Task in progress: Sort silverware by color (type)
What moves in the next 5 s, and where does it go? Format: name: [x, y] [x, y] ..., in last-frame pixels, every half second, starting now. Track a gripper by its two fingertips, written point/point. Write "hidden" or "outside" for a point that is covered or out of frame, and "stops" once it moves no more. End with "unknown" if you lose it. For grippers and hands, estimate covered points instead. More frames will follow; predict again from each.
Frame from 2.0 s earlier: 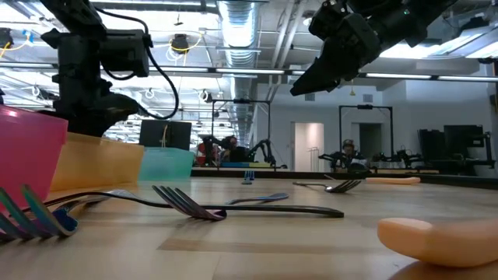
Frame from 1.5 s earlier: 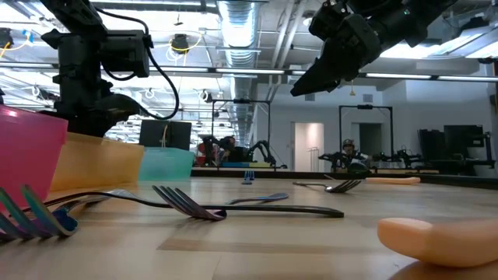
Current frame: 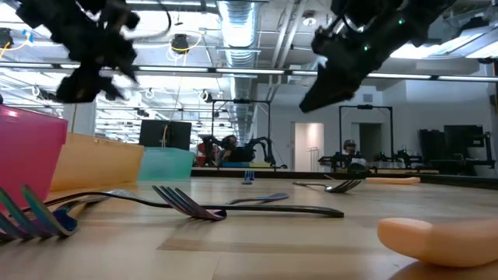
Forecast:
silver metal fork: [328, 186] [328, 186] [328, 186] [332, 185] [321, 160] [290, 58] [281, 31] [280, 26] stops
robot's left gripper: [130, 99]/[138, 86] [175, 35]/[176, 17] [180, 49]/[183, 32] [189, 48]/[192, 31] [190, 49]/[193, 34] [215, 17]/[215, 3] [244, 5]/outside outside outside outside outside
robot's right gripper: [300, 108]/[303, 111] [308, 153]/[315, 154] [311, 173]/[319, 173] [317, 189]/[322, 187] [314, 175]/[314, 175] [267, 40]/[268, 41] outside outside outside outside [259, 2]/[260, 6]

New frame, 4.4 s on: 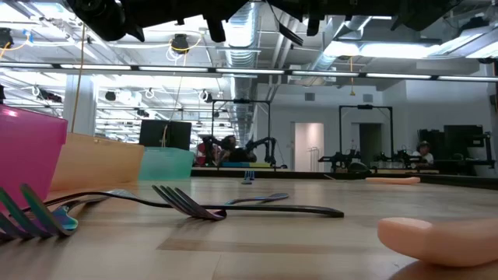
silver metal fork: [279, 23] [279, 23] [274, 25] [262, 38] [237, 54] [192, 85] [147, 116] [153, 145] hidden hidden hidden
robot's left gripper: outside outside outside [251, 11]/[251, 11] [241, 36]/[241, 36] [194, 82]/[194, 82] [158, 112]/[158, 112] [141, 153]/[141, 153] [142, 167]/[142, 167] [148, 168]/[148, 168] [147, 169]/[147, 169]
robot's right gripper: outside outside [258, 6]/[261, 15] [257, 29]/[261, 43] [260, 47]/[264, 59] [267, 66]/[270, 76] [271, 75]/[274, 85] [274, 81]/[277, 90] stops

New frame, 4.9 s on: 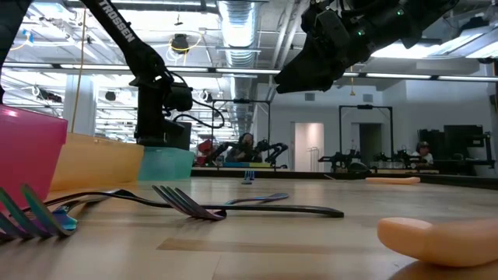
robot's left gripper: [148, 168]/[148, 168] [148, 169]/[148, 169] [148, 169]/[149, 170] [147, 169]/[148, 170] [154, 145]/[155, 146] [211, 95]/[212, 94] [269, 33]/[269, 29] outside outside outside outside
robot's right gripper: [275, 83]/[278, 91] [275, 83]/[278, 92] [275, 83]/[278, 92] [275, 83]/[278, 92] [280, 92]/[282, 99] [338, 120]/[341, 129] [455, 128]/[455, 141] outside outside/[461, 102] [371, 86]/[344, 83] [275, 53]/[256, 53]

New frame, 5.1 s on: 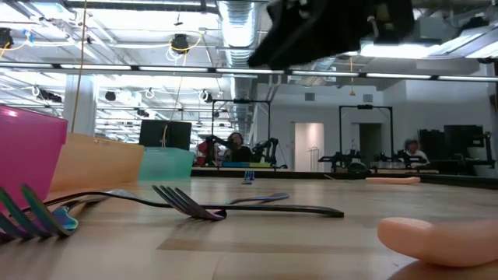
iridescent rainbow fork: [220, 205] [220, 205] [220, 205] [220, 205] [219, 203] [216, 198] [228, 193] [277, 178] [302, 153] [306, 124] [301, 109]
black metal fork: [181, 205] [181, 205] [181, 205] [181, 205] [183, 204] [193, 200] [211, 194] [266, 190] [285, 180] [284, 167] [316, 175]
robot's right gripper: [271, 73]/[251, 69] [271, 110]/[237, 107] [261, 158]/[223, 148] [268, 204]/[229, 194] [257, 227]/[242, 222] [252, 226]/[251, 226] [266, 226]/[265, 226] [285, 174]/[285, 173] [307, 154]/[306, 153] [308, 120]/[308, 119] [306, 104]/[306, 103]

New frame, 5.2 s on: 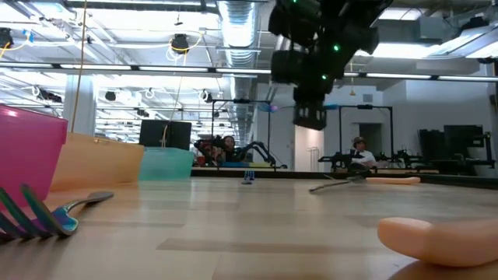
iridescent rainbow fork: [296, 107] [272, 86] [240, 48] [228, 5] [227, 3] [226, 1] [226, 1] [226, 1] [222, 3] [209, 9] [185, 13]
robot's left gripper: outside outside outside [206, 3]/outside outside outside outside outside outside outside outside
robot's right gripper: [297, 105]/[297, 104] [276, 87]/[277, 86] [243, 52]/[244, 52] outside outside outside outside outside outside/[215, 3] [213, 15]/[220, 24] [253, 83]/[253, 84]

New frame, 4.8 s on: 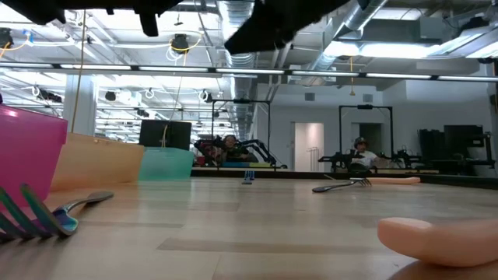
iridescent rainbow fork: [197, 11] [168, 16] [75, 6] hidden hidden hidden hidden hidden hidden hidden hidden
robot's right gripper: [227, 49]/[231, 54] [284, 109]/[281, 108] [285, 111]/[282, 110] [298, 136]/[295, 133] [291, 134]/[289, 131] stops

